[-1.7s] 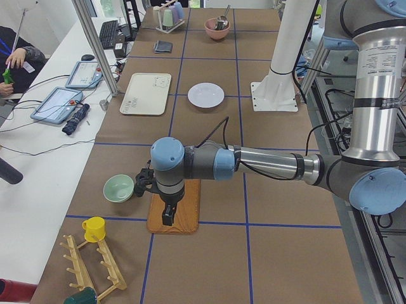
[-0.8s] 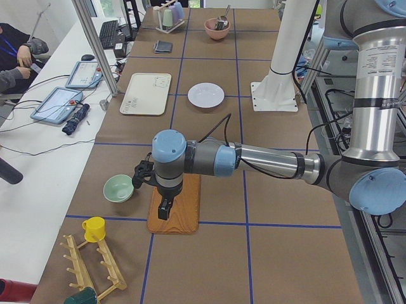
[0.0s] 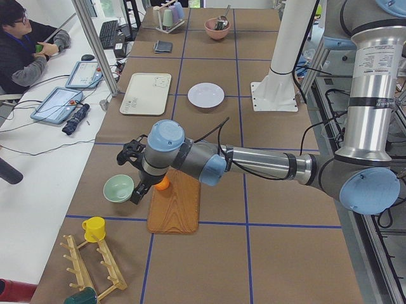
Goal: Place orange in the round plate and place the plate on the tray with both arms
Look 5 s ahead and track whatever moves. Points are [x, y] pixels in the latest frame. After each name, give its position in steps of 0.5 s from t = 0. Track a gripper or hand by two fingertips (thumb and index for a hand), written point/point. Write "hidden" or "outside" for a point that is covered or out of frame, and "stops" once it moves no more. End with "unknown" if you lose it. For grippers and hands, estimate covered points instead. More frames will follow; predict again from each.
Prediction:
orange: [161, 182] [161, 182] [161, 182] [161, 182] [161, 182] [161, 182] [162, 181] [169, 163] [180, 134] [191, 104] [201, 91]
hand on the left: [44, 44]/[56, 48] [47, 44]/[59, 49] [47, 44]/[58, 48] [43, 44]/[51, 47] [48, 45]/[54, 48] [57, 47]/[64, 51] [65, 46]/[71, 49] [66, 46]/[72, 49] [62, 48]/[68, 51] [58, 49]/[65, 52] [56, 50]/[63, 53]
hand on the right: [37, 54]/[34, 57] [38, 53]/[37, 56] [39, 49]/[38, 53] [39, 38]/[39, 44] [37, 43]/[37, 49] [34, 56]/[32, 61] outside outside outside [55, 66]/[58, 70] [55, 66]/[58, 70]
robot's left gripper: [137, 200]/[152, 181] [138, 187]/[152, 169] [149, 182]/[157, 164] [148, 182]/[154, 165] [152, 184]/[158, 168] [155, 187]/[161, 172] [158, 189]/[163, 174] [155, 172]/[160, 159] [166, 129]/[168, 118] [188, 102]/[187, 93] [203, 96]/[202, 87]
robot's right gripper: outside outside [192, 8]/[192, 4] [191, 14]/[192, 9] [192, 15]/[192, 10] [192, 16]/[192, 10] [192, 16]/[193, 10] [191, 15]/[192, 10] [190, 19]/[190, 13] [193, 27]/[191, 22] [198, 42]/[195, 36]

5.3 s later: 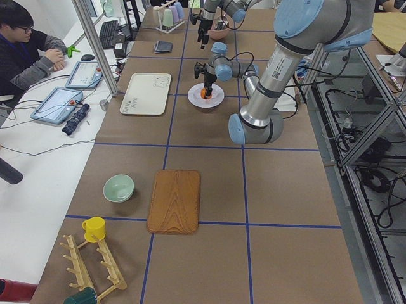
robot's left gripper: [205, 99]/[205, 91] [198, 91]/[199, 80] [162, 113]/[169, 102] [141, 183]/[148, 165] [161, 243]/[161, 218] [186, 253]/[182, 228] [192, 244]/[187, 219] [196, 234]/[191, 210] stops
robot's right gripper: [202, 49]/[199, 43] [209, 57]/[205, 51] [215, 63]/[212, 57] [215, 66]/[218, 63] [211, 74]/[217, 75] [209, 75]/[215, 77] [206, 76]/[212, 79] [205, 77]/[212, 80] [207, 80]/[213, 82] stops

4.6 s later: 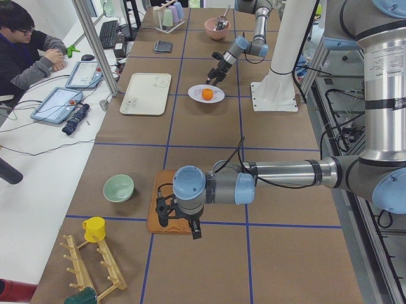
orange: [207, 94] [207, 95] [206, 97] [206, 97] [206, 97] [206, 98] [204, 98] [203, 98] [203, 97] [201, 99] [199, 100]
hand on the left: [56, 50]/[63, 53] [56, 50]/[63, 53] [56, 50]/[63, 53] [56, 50]/[63, 54] [52, 43]/[59, 45] [46, 31]/[53, 32] [35, 27]/[42, 28] [22, 23]/[28, 24] [6, 22]/[12, 21] [5, 22]/[11, 21] [18, 24]/[28, 24]

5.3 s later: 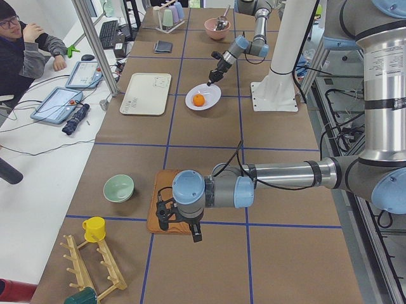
robot's right gripper: [208, 86]/[209, 86] [209, 87]/[214, 88] [211, 89]/[217, 90] [211, 90]/[217, 92] [210, 90]/[216, 91] [206, 91]/[212, 92] [205, 92]/[211, 93] [207, 95]/[209, 95] [207, 93]/[209, 93] [207, 86]/[207, 86] [205, 82]/[205, 82]

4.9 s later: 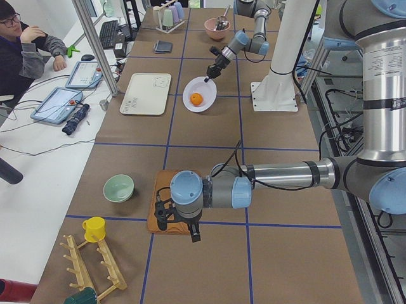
orange: [196, 99] [189, 94] [182, 89] [166, 91] [150, 92] [143, 92] stops
white round plate: [199, 94] [193, 89] [186, 84] [170, 87] [154, 89] [147, 90] stops
hand on the left: [30, 27]/[44, 32] [26, 27]/[39, 30] [22, 26]/[34, 29] [22, 26]/[34, 30] [22, 27]/[34, 31] [23, 28]/[35, 32] [26, 28]/[38, 32] [38, 32]/[49, 36] [69, 44]/[77, 47] stops
hand on the right: [53, 65]/[56, 70] [53, 65]/[56, 70] [53, 65]/[56, 70] [53, 65]/[56, 70] [53, 65]/[56, 70] [53, 65]/[56, 70] [53, 65]/[56, 70] [53, 65]/[56, 70] outside [39, 56]/[36, 59] [40, 55]/[36, 59]
robot's right gripper: [205, 82]/[205, 83] [202, 79]/[203, 80] [193, 73]/[193, 73] [175, 69]/[175, 69] [159, 77]/[159, 78] [154, 80]/[155, 80] [158, 72]/[164, 73] [171, 63]/[176, 57] [181, 39]/[181, 31] [196, 14]/[195, 8] [207, 9]/[206, 3]

